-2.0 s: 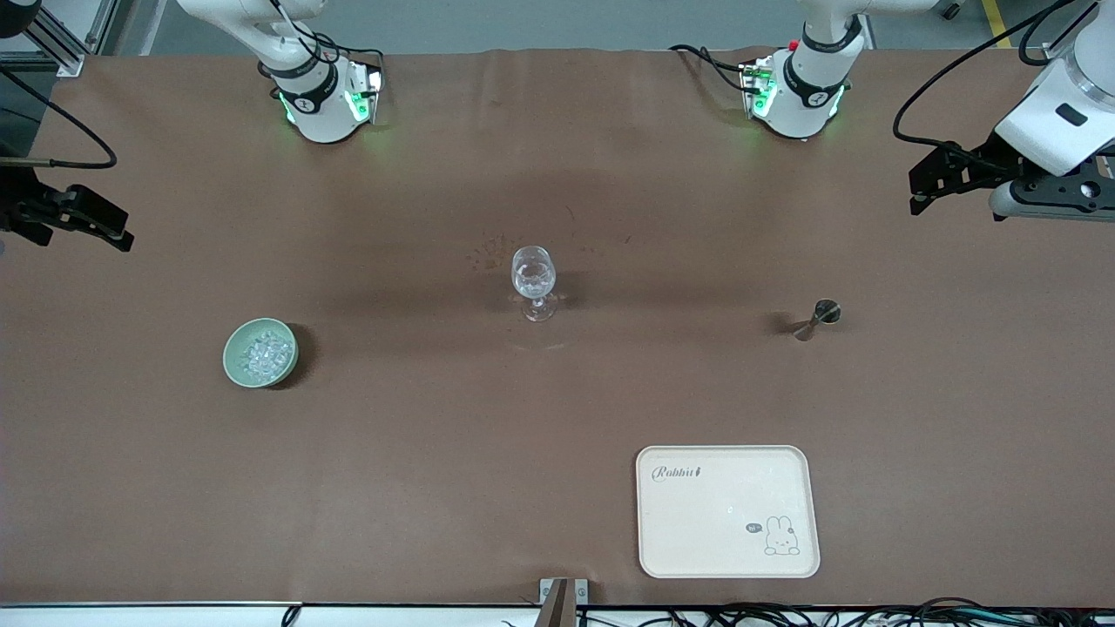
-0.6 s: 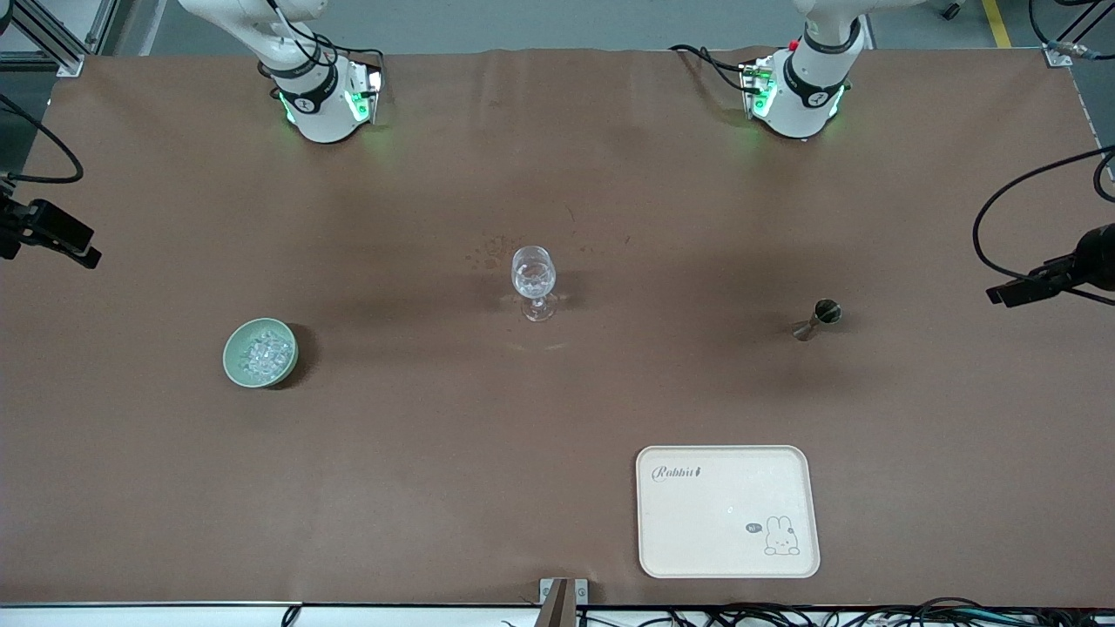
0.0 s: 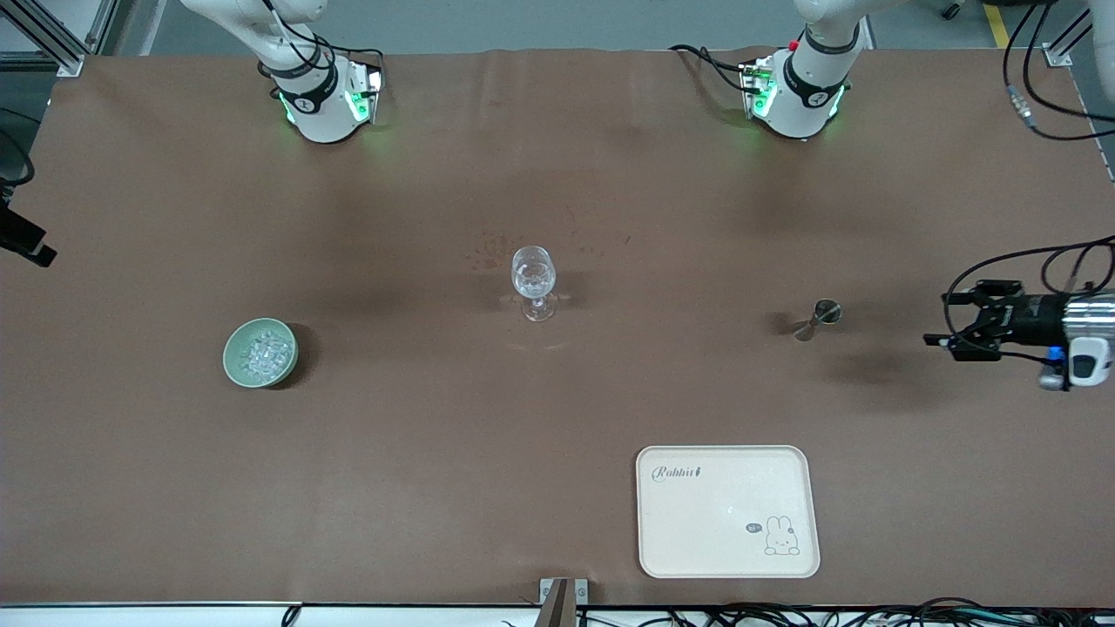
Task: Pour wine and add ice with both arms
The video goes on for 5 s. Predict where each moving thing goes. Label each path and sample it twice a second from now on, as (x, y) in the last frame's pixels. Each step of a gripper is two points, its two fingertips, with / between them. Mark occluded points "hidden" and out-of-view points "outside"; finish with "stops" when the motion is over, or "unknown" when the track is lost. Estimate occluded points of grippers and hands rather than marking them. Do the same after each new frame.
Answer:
metal jigger: (817, 320) (817, 320) (817, 320) (817, 320) (817, 320) (817, 320) (817, 320) (814, 317) (799, 320) (760, 314) (684, 304)
robot's left gripper: (926, 338)/(943, 301) (868, 346)/(874, 307) (838, 341)/(842, 305) (820, 339)/(826, 302) (809, 336)/(816, 302) (804, 332)/(810, 304) (802, 323)/(805, 311) (801, 321)/(803, 312) (788, 327)/(790, 318) (749, 323)/(752, 313) (673, 318)/(677, 308)
robot's right gripper: outside/(50, 260) (3, 236)/(75, 249) (41, 245)/(115, 252) (38, 246)/(111, 253) (37, 246)/(111, 253) (49, 265)/(121, 272) (159, 326)/(215, 331) (215, 339)/(262, 344) (233, 344)/(274, 348) (239, 348)/(272, 351) (238, 353)/(270, 357)

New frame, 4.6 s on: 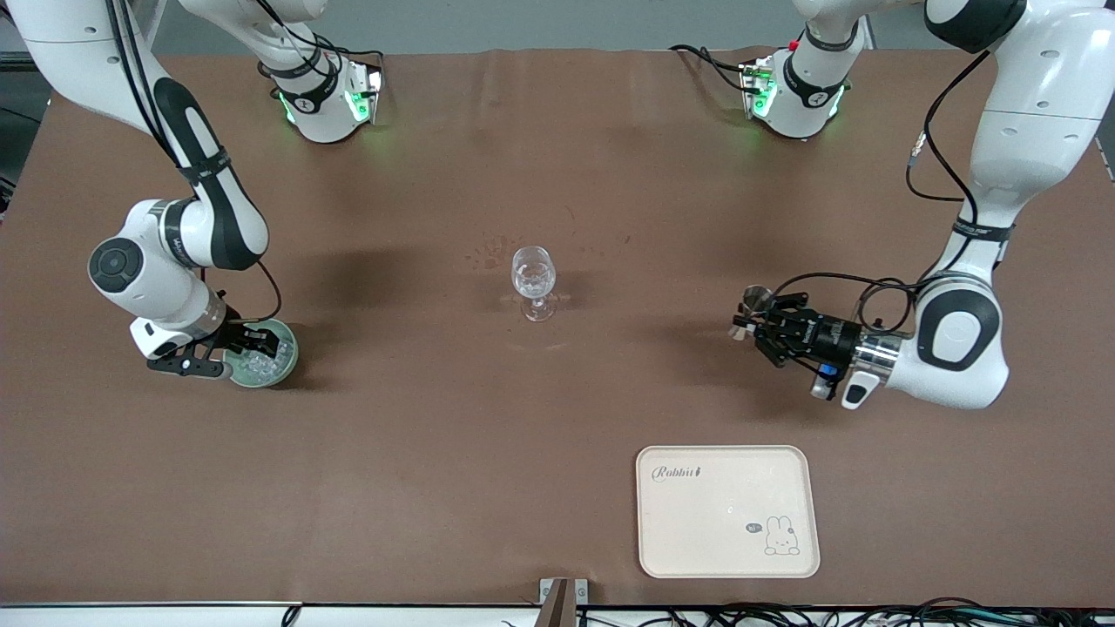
metal jigger: (749, 312) (657, 301) (577, 278) (551, 270) (546, 268) (543, 266) stops
clear ice cube: (274, 352) (274, 352) (274, 352) (274, 352) (273, 352) (265, 351) (222, 343) (144, 299) (92, 231) stops
robot's left gripper: (734, 319)/(738, 309) (645, 314)/(650, 304) (574, 288)/(578, 276) (555, 278)/(558, 267) stops
robot's right gripper: (239, 349)/(271, 352) (240, 354)/(271, 358) (246, 355)/(271, 357) (247, 351)/(272, 354) (254, 353)/(266, 354) (254, 351)/(266, 353) (207, 347)/(220, 349) (122, 301)/(139, 303) (69, 217)/(88, 220) (62, 219)/(82, 222) (71, 220)/(91, 223)

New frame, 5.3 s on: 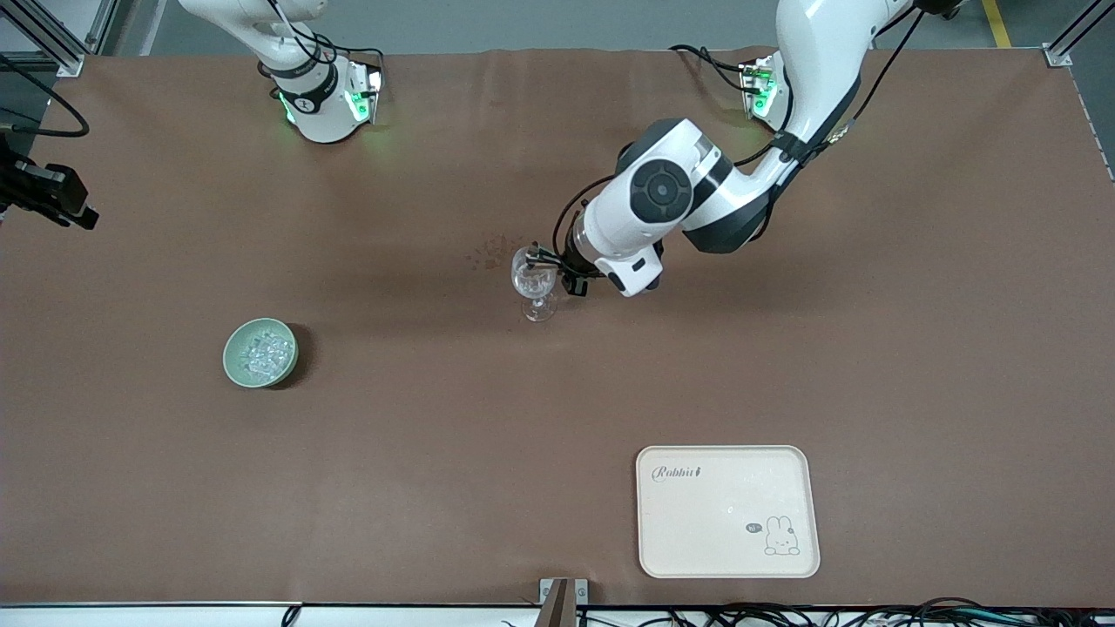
metal jigger: (538, 261) (543, 261) (633, 340) (763, 430) (792, 469) (779, 476) stops
clear ice cube: (94, 223) (101, 223) (205, 250) (381, 268) (481, 261) (535, 258) (540, 263) (543, 266) (544, 266) (541, 271) (536, 279)
robot's left gripper: (561, 271)/(562, 260) (559, 269)/(561, 257) (629, 352)/(630, 338) (749, 442)/(745, 429) (781, 484)/(776, 472) (768, 488)/(763, 476) (772, 495)/(763, 473) (806, 501)/(789, 452) (853, 468)/(860, 421) (873, 423)/(910, 388) (880, 375)/(939, 353)
robot's right gripper: (74, 221)/(94, 223) (79, 221)/(98, 223) (184, 247)/(202, 249) (362, 265)/(378, 269) (468, 256)/(483, 261) (516, 242)/(530, 247) (519, 250)/(533, 254) (523, 250)/(536, 255) (522, 253)/(535, 258) (518, 252)/(539, 259) (508, 251)/(547, 265)

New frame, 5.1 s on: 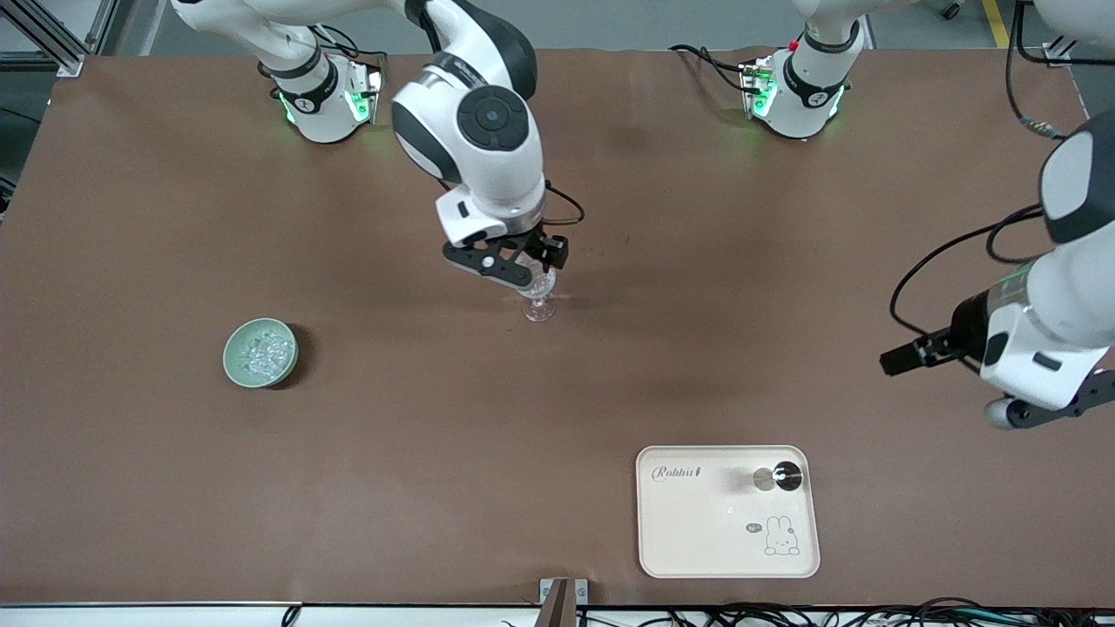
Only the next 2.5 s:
robot's left gripper: (886, 367)/(947, 346) (911, 307)/(985, 294) (901, 224)/(982, 217) (922, 181)/(997, 177) (925, 172)/(1000, 167) (942, 177)/(1017, 169)
robot's right gripper: (501, 251)/(544, 266) (293, 267)/(356, 291) (86, 238)/(161, 260) outside/(44, 226) outside/(56, 227) (9, 228)/(83, 237)

